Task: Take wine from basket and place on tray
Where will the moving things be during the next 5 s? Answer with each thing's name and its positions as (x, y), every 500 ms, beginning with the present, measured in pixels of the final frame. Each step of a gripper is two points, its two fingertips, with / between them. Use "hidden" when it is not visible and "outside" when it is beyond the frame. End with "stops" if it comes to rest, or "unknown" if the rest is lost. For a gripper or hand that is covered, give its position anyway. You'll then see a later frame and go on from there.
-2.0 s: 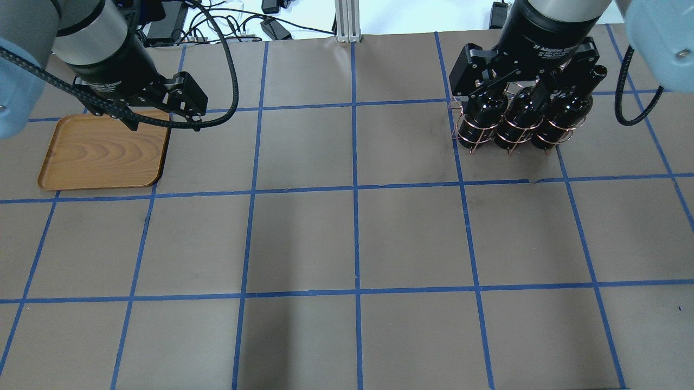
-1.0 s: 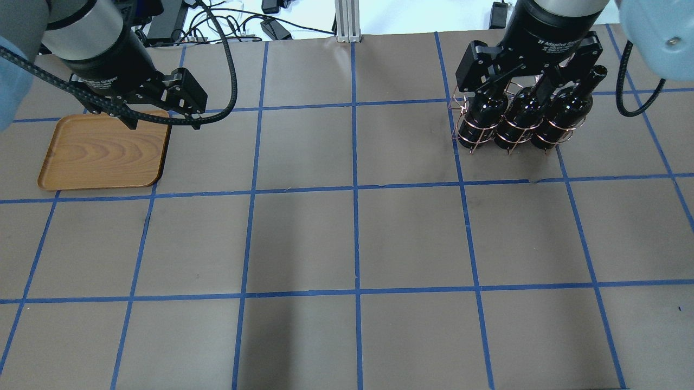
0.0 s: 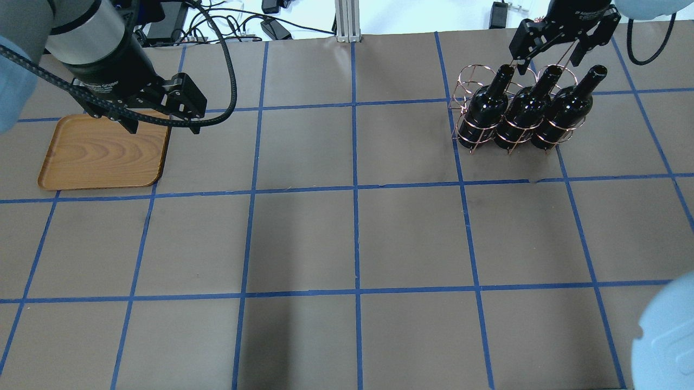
dark wine bottle: (526, 112) (526, 112) (526, 111) (532, 105) (550, 102) (503, 135) (441, 164) (354, 188) (325, 196) (313, 200) (312, 200)
robot's right gripper: (527, 67)/(578, 59) (530, 73)/(577, 66) (542, 77)/(562, 74) (549, 64)/(567, 62) (582, 57)/(605, 54) (552, 102)/(575, 101) (438, 124)/(459, 126) (347, 155)/(365, 158) (308, 171)/(325, 173) (300, 172)/(317, 175) (299, 175)/(317, 178)

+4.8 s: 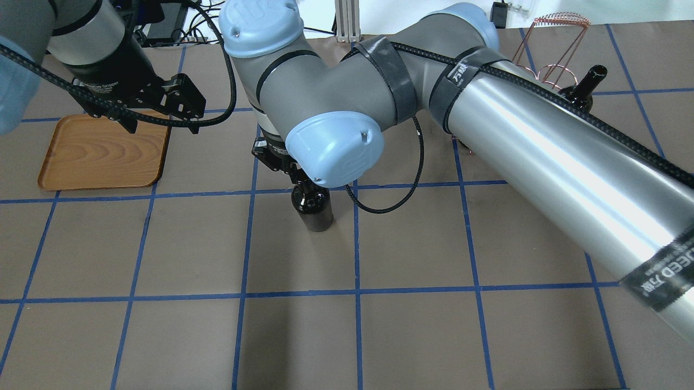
dark wine bottle: (312, 200) (312, 200) (312, 200) (312, 200) (312, 200) (312, 200) (312, 200) (312, 200) (312, 201) (307, 196) (279, 174)
robot's left gripper: (136, 128)/(194, 128) (135, 125)/(193, 125) (139, 130)/(196, 129) (178, 136)/(235, 134) (249, 152)/(303, 148) (280, 176)/(329, 173) (292, 182)/(321, 180) (290, 178)/(318, 176) (290, 172)/(315, 170) (295, 174)/(311, 172) (263, 145)/(280, 145)
robot's right gripper: (299, 174)/(316, 177) (290, 170)/(328, 175) (329, 140)/(384, 146) (442, 107)/(504, 106) (485, 104)/(550, 102) (483, 100)/(546, 98) (484, 113)/(546, 110) (487, 113)/(548, 109) (488, 113)/(549, 109) (487, 108)/(548, 103) (487, 105)/(548, 100)

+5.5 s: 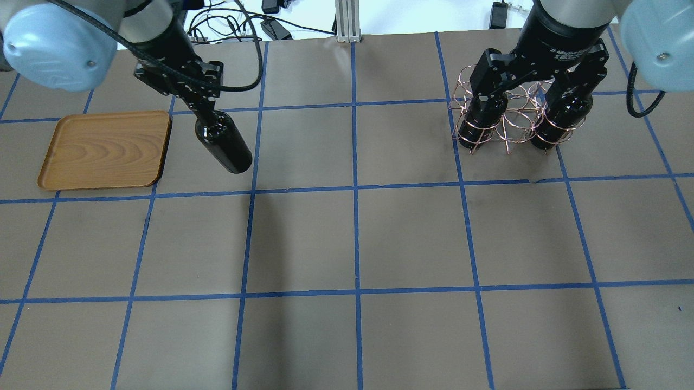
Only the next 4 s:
dark wine bottle: (221, 138) (148, 117) (92, 114) (75, 119) (81, 122) (84, 125) stops
robot's left gripper: (193, 104)/(210, 104) (108, 77)/(124, 79) (44, 75)/(59, 77) (26, 83)/(40, 86) (33, 88)/(46, 91) (36, 91)/(49, 94) (23, 85)/(51, 92) (7, 80)/(52, 83) (99, 90)/(153, 83)

